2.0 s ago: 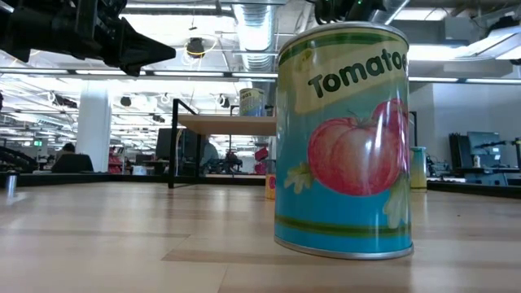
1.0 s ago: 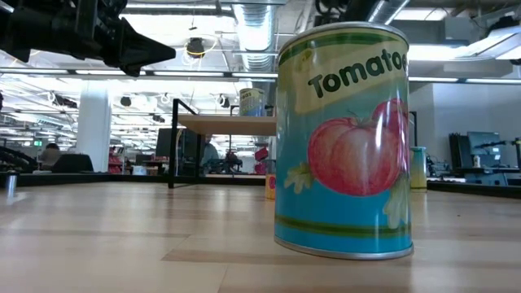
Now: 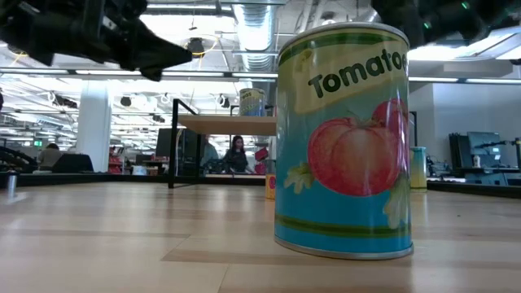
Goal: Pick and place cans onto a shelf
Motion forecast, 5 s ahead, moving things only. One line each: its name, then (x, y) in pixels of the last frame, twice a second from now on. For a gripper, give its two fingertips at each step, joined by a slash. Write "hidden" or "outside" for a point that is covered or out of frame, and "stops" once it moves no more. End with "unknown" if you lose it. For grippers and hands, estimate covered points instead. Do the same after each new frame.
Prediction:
small yellow can: (282, 186) (282, 186) (282, 186) (278, 181) (258, 133) (228, 82) (218, 107) (218, 115) stops
robot's left gripper: (192, 56)/(192, 56) (258, 99)/(258, 99) (289, 153)/(287, 155) (286, 183)/(284, 187) (279, 113)/(279, 113) (227, 73)/(227, 73) (228, 106)/(228, 106) (227, 114)/(227, 114) (226, 113)/(227, 113) (230, 77)/(230, 77) (227, 63)/(227, 63)
robot's right gripper: (336, 59)/(336, 59) (355, 73)/(355, 73) (356, 73)/(356, 74) (356, 74)/(356, 74) (356, 74)/(355, 74) (355, 73)/(355, 73) (355, 72)/(355, 72) (355, 72)/(355, 72) (355, 72)/(355, 72) (358, 62)/(358, 62) (361, 38)/(360, 38)

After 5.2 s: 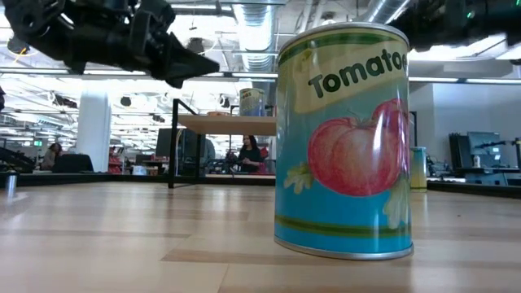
blue tomato can: (343, 141) (343, 141) (343, 141) (343, 141) (343, 141) (335, 141) (334, 141) (341, 111) (331, 75) (331, 95) (330, 98)
robot's left gripper: (219, 66)/(219, 66) (212, 76)/(212, 76) (210, 82)/(210, 82) (209, 88)/(209, 88) (208, 92)/(208, 91) (208, 90)/(208, 90) (210, 85)/(210, 85) (209, 90)/(209, 90) stops
robot's right gripper: (360, 37)/(360, 38) (412, 99)/(412, 99) (383, 68)/(382, 68) (377, 3)/(371, 11) outside/(377, 26) (412, 36)/(376, 48) (373, 92)/(358, 93) (345, 47)/(344, 47) (330, 47)/(330, 47) (325, 78)/(325, 78) (325, 78)/(326, 78)

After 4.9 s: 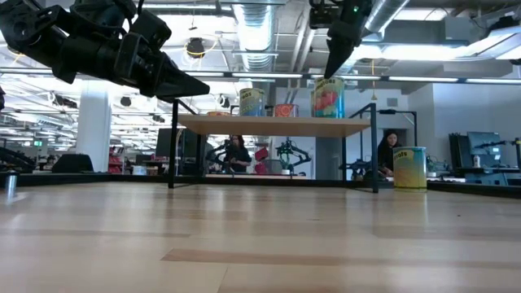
robot's left gripper: (209, 89)/(209, 89) (209, 89)/(209, 89) (208, 90)/(208, 90) (205, 98)/(205, 98) (180, 63)/(180, 63) (119, 56)/(119, 56) outside outside outside outside (73, 98)/(73, 98)
robot's right gripper: (325, 78)/(325, 78) (320, 59)/(320, 59) (324, 50)/(324, 50) (339, 64)/(339, 64) (355, 59)/(354, 59) (356, 51)/(356, 51) (357, 45)/(356, 45) (358, 36)/(358, 36) stops

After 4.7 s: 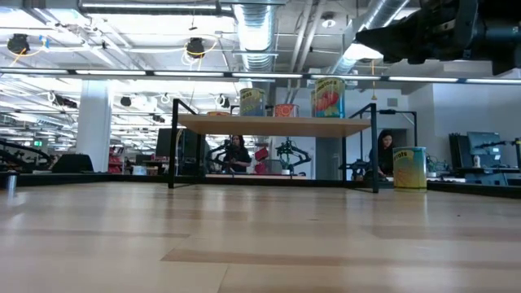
orange patterned can: hidden hidden (272, 92) (288, 101) (286, 105) (284, 106) (284, 106) (286, 106) (289, 107) stops
robot's left gripper: outside (179, 86)/(179, 86) (272, 77)/(272, 77) (288, 91)/(288, 91) (289, 93)/(289, 93) (292, 91)/(292, 91) (281, 81)/(281, 81) (267, 104)/(267, 104) (274, 102)/(274, 102) (268, 90)/(268, 90) (265, 72)/(265, 72)
robot's right gripper: (357, 36)/(357, 36) (357, 37)/(356, 37) (353, 47)/(353, 47) (353, 45)/(352, 45) (358, 41)/(358, 41) stops

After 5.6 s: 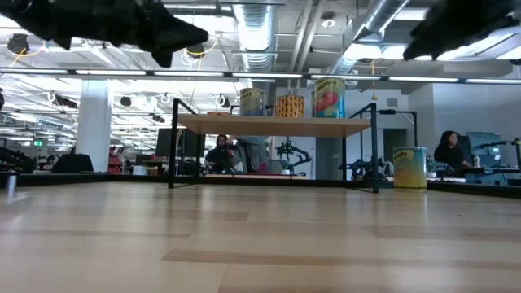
short white and pink can: hidden hidden hidden hidden (459, 148) (336, 100) (219, 59) (219, 75) (218, 91) (218, 105) (217, 107)
robot's left gripper: (208, 36)/(208, 36) (200, 40)/(200, 40) (193, 52)/(193, 52) (174, 58)/(174, 58) (151, 62)/(151, 62) (148, 77)/(148, 77) (150, 85)/(150, 85) (154, 82)/(154, 82) (155, 87)/(155, 87) stops
robot's right gripper: (404, 56)/(404, 57) outside outside outside (396, 103)/(396, 103) (229, 42)/(229, 42) (224, 47)/(224, 47) (224, 68)/(225, 68) (216, 93)/(216, 93) (218, 99)/(218, 99) (210, 102)/(210, 101)

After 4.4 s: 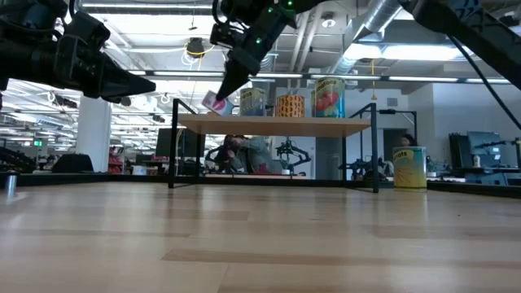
short white and pink can: (218, 104) (215, 107) (225, 105) (230, 102) (215, 100) (207, 107) stops
robot's right gripper: (218, 99)/(218, 99) (210, 99)/(210, 99) (206, 88)/(206, 87) (225, 98)/(225, 98) (210, 100)/(210, 100) (205, 97)/(206, 96) (199, 91)/(200, 90) (208, 96)/(208, 96) (213, 101)/(214, 101) (216, 103)/(216, 103) (220, 106)/(220, 106)

